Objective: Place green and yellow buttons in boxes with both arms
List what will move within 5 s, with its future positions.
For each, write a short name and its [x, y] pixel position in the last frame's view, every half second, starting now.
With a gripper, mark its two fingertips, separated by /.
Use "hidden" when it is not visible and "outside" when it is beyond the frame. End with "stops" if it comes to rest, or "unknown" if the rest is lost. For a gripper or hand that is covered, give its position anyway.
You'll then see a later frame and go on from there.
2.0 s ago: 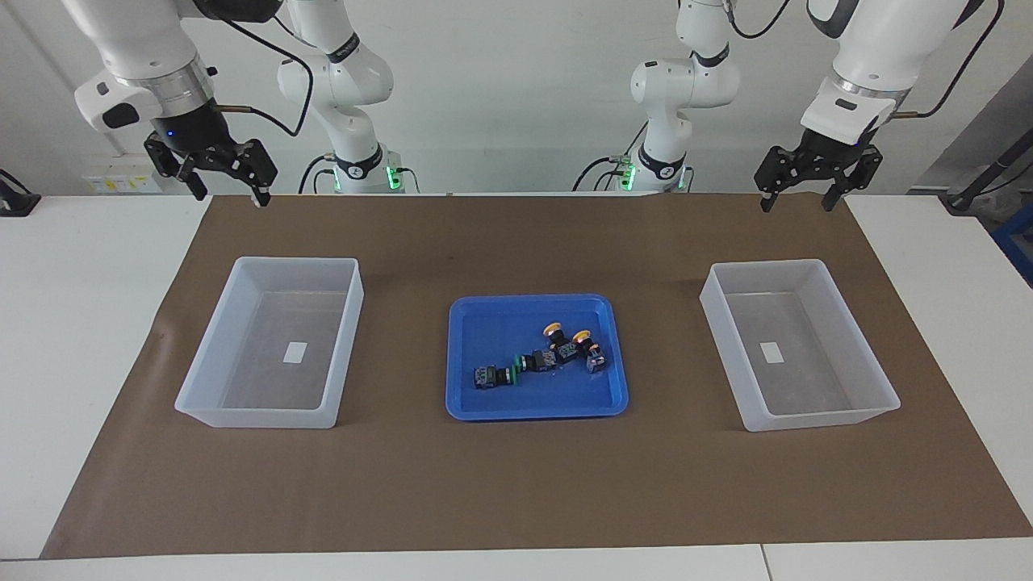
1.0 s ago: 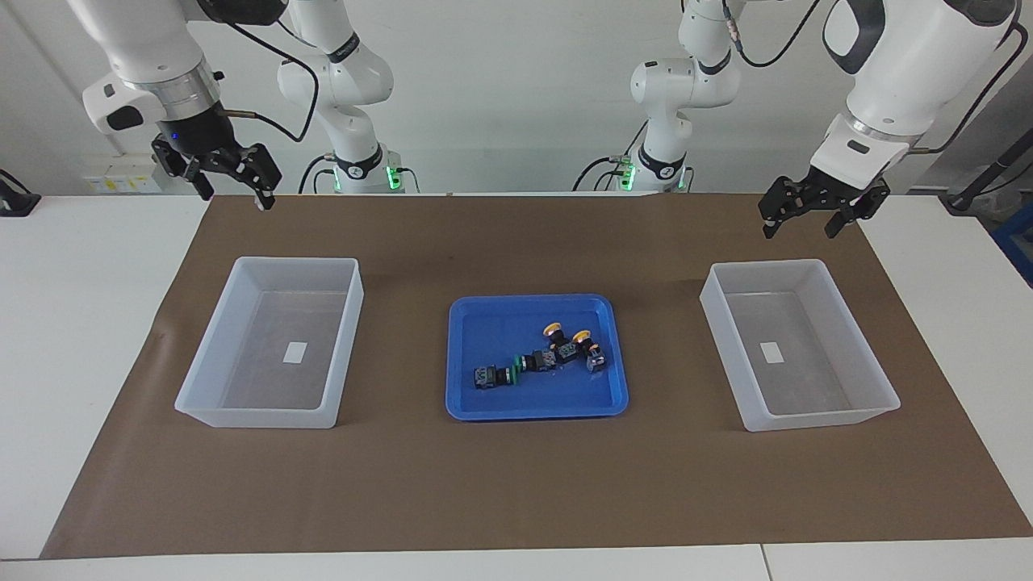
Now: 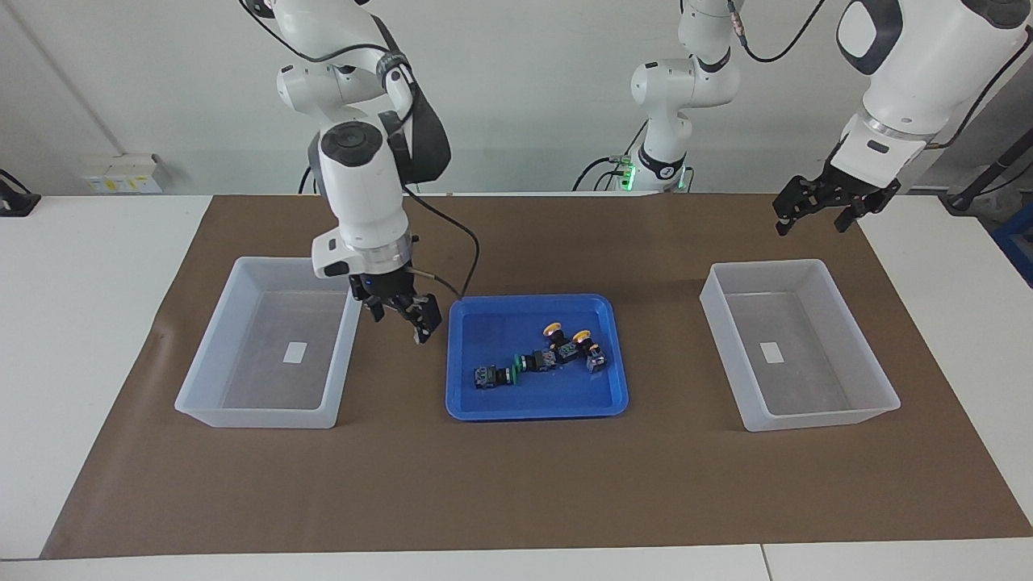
green button: [496, 376] [496, 376] [496, 376] [495, 376] [491, 373] [432, 336] [305, 307] [255, 319] [263, 339] [282, 343] [286, 344]
yellow button: [589, 350] [589, 350] [589, 350] [589, 350] [589, 352] [590, 352] [591, 352] [591, 352] [592, 352] [604, 348] [669, 340]
robot's left gripper: [785, 231]/[839, 227] [733, 253]/[783, 246] [668, 301]/[713, 291] [612, 358]/[647, 346] [588, 375]/[618, 362] [575, 365]/[604, 351] [578, 363]/[602, 349] [581, 364]/[599, 352] [585, 362]/[595, 355] [592, 358]/[604, 350] [663, 347]/[675, 338]
robot's right gripper: [381, 319]/[423, 338] [470, 348]/[504, 372] [481, 359]/[514, 384] [479, 362]/[507, 384] [485, 369]/[498, 380] [440, 335]/[455, 345] [308, 297]/[328, 305] [240, 314]/[261, 317] [263, 337]/[282, 337] [271, 340]/[296, 340] [249, 336]/[295, 340]

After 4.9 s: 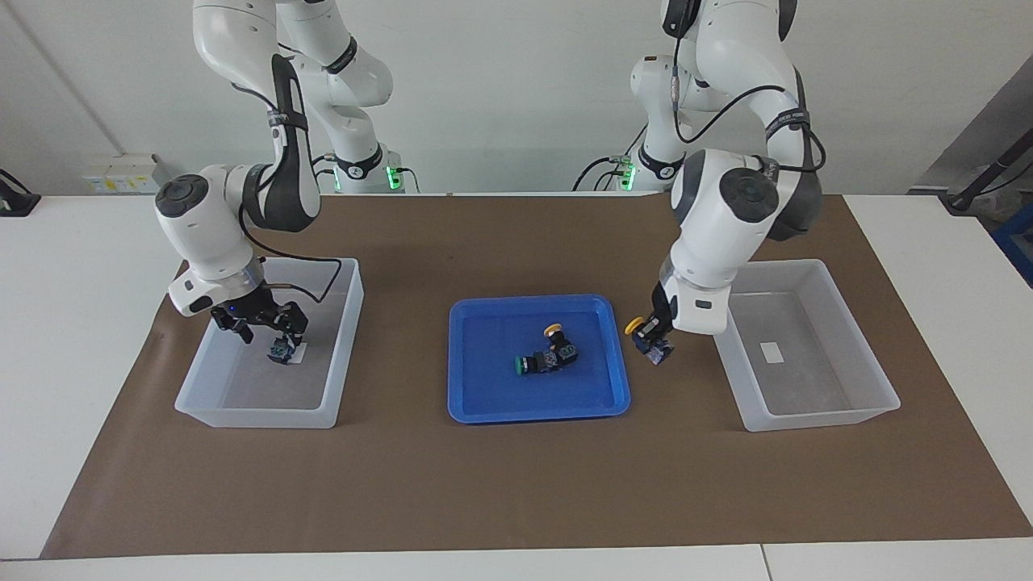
green button: [536, 363] [536, 363] [536, 363] [536, 363] [536, 363] [536, 363] [531, 362] [516, 353] [417, 340] [307, 341] [297, 354]
yellow button: [649, 339] [742, 342] [803, 342] [797, 349] [780, 359] [765, 364] stops
robot's left gripper: [645, 350]/[656, 341] [732, 349]/[745, 342] [805, 344]/[820, 341] [786, 356]/[800, 354] [769, 363]/[784, 362] [754, 369]/[768, 369] [753, 370]/[767, 370] [753, 370]/[780, 369] [780, 361]/[818, 360] [739, 348]/[778, 345] [617, 339]/[653, 332]
robot's right gripper: [252, 339]/[297, 342] [261, 315]/[308, 324] [376, 317]/[417, 334] [476, 346]/[510, 371] [509, 352]/[542, 376] [512, 356]/[543, 379] [522, 361]/[540, 374] [516, 356]/[530, 367] [421, 333]/[435, 340] [273, 343]/[289, 346] [265, 359]/[280, 361]

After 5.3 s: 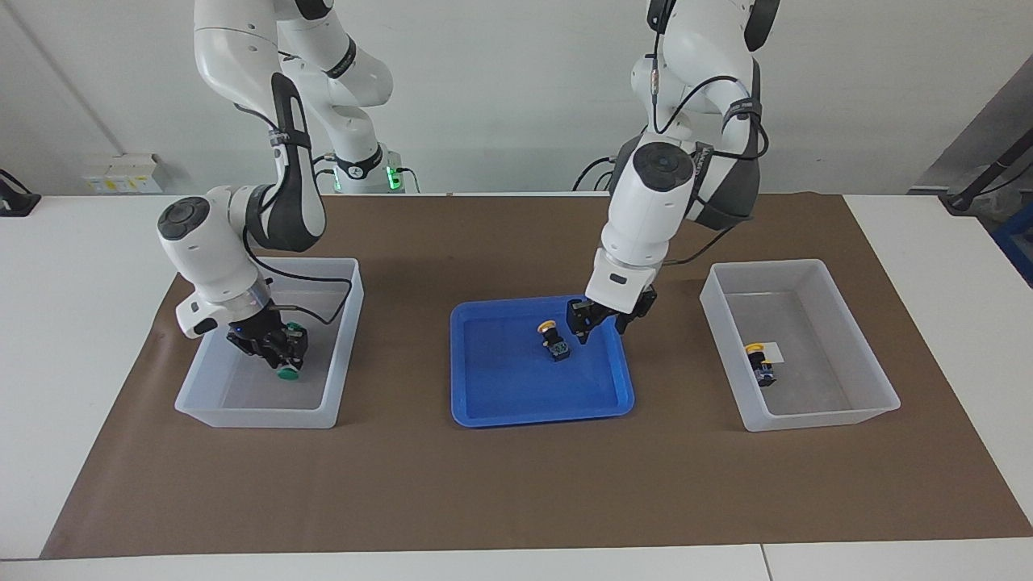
yellow button: [554, 341] [554, 341] [554, 341] [554, 341] [554, 340] [562, 340] [633, 351] [771, 361] [842, 361] [837, 373] [823, 379]
robot's left gripper: [583, 341]/[617, 332] [545, 346]/[575, 335] [542, 345]/[571, 333] [532, 343]/[558, 332] [538, 342]/[554, 335] [546, 341]/[562, 333] [616, 350]/[633, 341] [752, 352]/[772, 347] [842, 347]/[862, 345] [821, 365]/[841, 363] [807, 374]/[826, 373]
robot's right gripper: [278, 364]/[298, 366] [260, 353]/[305, 357] [217, 297]/[270, 303] [183, 205]/[241, 214] [186, 199]/[243, 208] [187, 191]/[243, 201] stops

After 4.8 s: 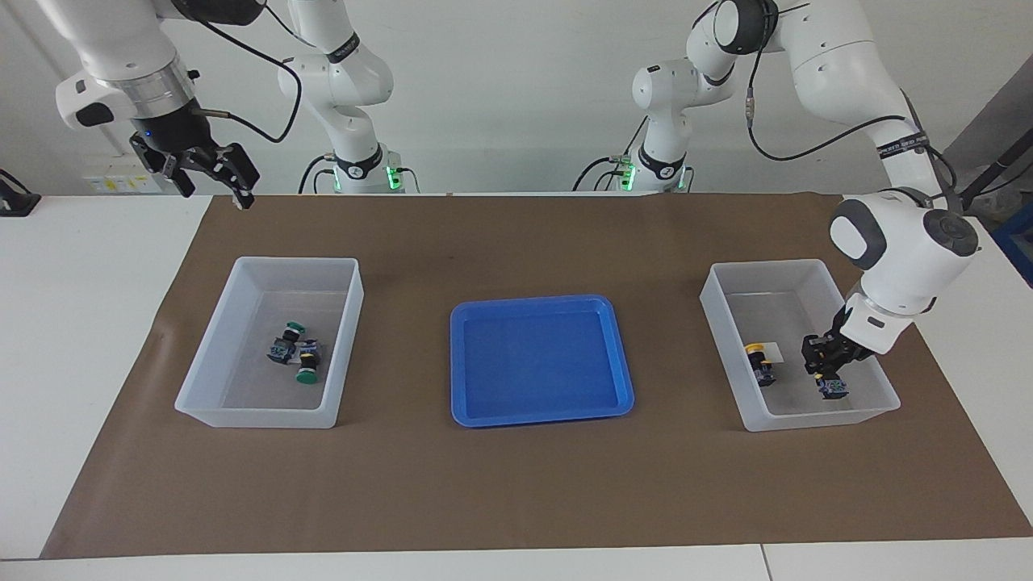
robot's left gripper: [812, 372]/[832, 370] [802, 376]/[821, 374] [799, 376]/[817, 374] [801, 377]/[830, 374] [826, 356]/[859, 354] [798, 315]/[834, 315] [781, 267]/[821, 268] [762, 241]/[805, 241] [765, 223]/[822, 223] [769, 213]/[827, 213] [772, 211]/[831, 211]

